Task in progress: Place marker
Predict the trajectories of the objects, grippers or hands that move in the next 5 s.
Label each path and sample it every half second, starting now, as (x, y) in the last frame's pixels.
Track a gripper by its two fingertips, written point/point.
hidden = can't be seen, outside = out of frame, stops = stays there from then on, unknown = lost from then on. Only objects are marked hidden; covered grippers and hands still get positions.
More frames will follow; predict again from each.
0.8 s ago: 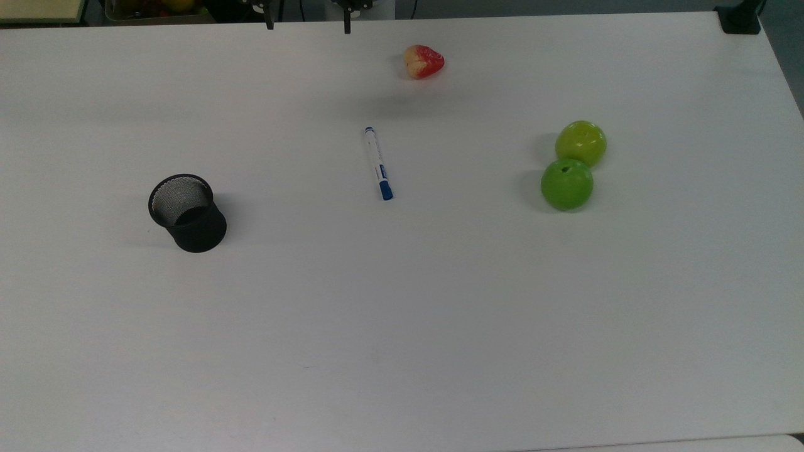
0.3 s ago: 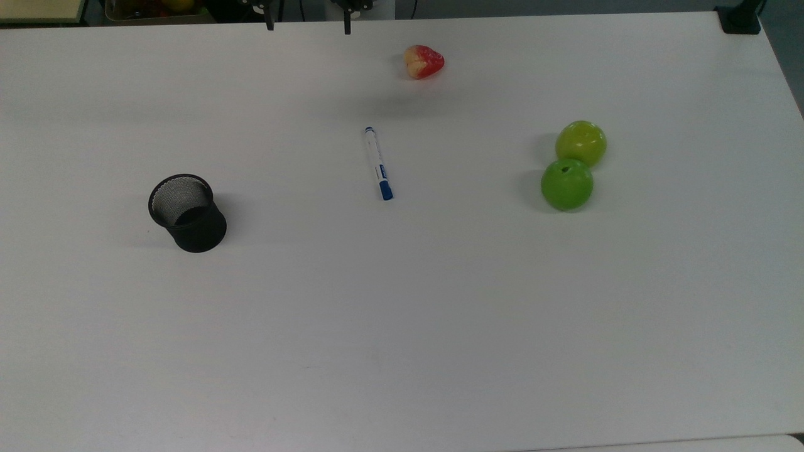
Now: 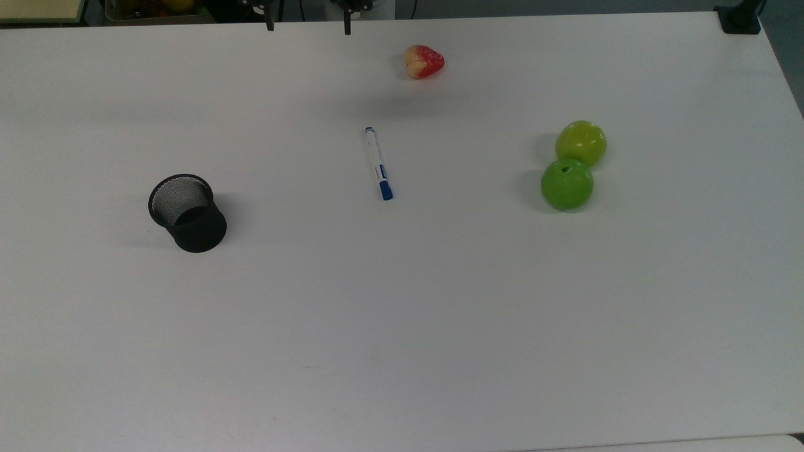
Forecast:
white marker with blue cap: (378, 163) (378, 163) (378, 163) (378, 163) (378, 163) (378, 163) (378, 163) (378, 164) (378, 164) (375, 152) (349, 105)
black two-finger gripper: (270, 30)/(348, 34) (270, 36)/(348, 40) (307, 42)/(384, 41) (321, 77)/(391, 74) (332, 127)/(394, 124) (345, 167)/(402, 161) (354, 184)/(406, 178) (368, 185)/(392, 182) (374, 186)/(386, 185) (371, 173)/(383, 172) (343, 127)/(357, 126)

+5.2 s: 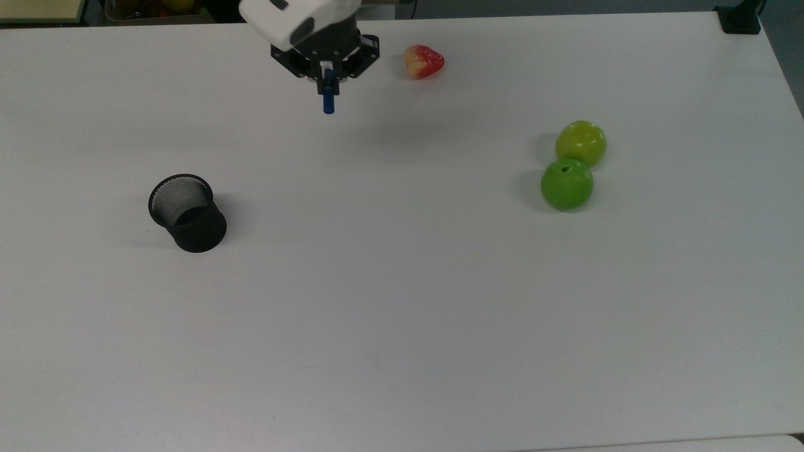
white marker with blue cap: (328, 72) (266, 64) (188, 72) (146, 116) (144, 161) (161, 203) (178, 219) (183, 218) (190, 213) stops
black two-finger gripper: (320, 94)/(337, 94) (253, 83)/(268, 86) (170, 90)/(185, 94) (123, 134)/(138, 139) (118, 180)/(133, 185) (134, 219)/(148, 224) (152, 235)/(165, 239) (151, 234)/(172, 240) (138, 223)/(194, 241) (133, 219)/(200, 239) (183, 179)/(256, 193)

